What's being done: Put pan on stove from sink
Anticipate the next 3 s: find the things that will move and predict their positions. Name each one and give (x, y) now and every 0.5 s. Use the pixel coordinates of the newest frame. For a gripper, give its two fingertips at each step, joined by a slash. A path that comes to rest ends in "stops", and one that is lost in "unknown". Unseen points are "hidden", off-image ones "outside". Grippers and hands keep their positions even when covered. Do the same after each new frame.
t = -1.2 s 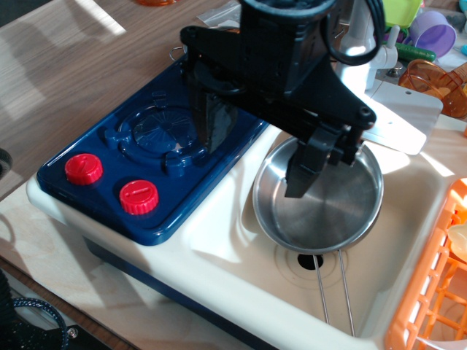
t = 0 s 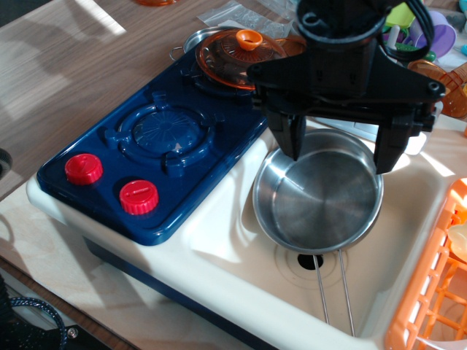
steel pan with wire handle: (319, 197) (319, 197) (319, 197) (315, 173) (269, 109) (232, 75) (189, 58)
black robot gripper: (295, 160)/(380, 174) (309, 175)/(386, 186) (329, 185)/(389, 193) (352, 177)/(385, 180) (320, 136)/(341, 143) (288, 102)/(307, 113) (240, 84)/(258, 100)

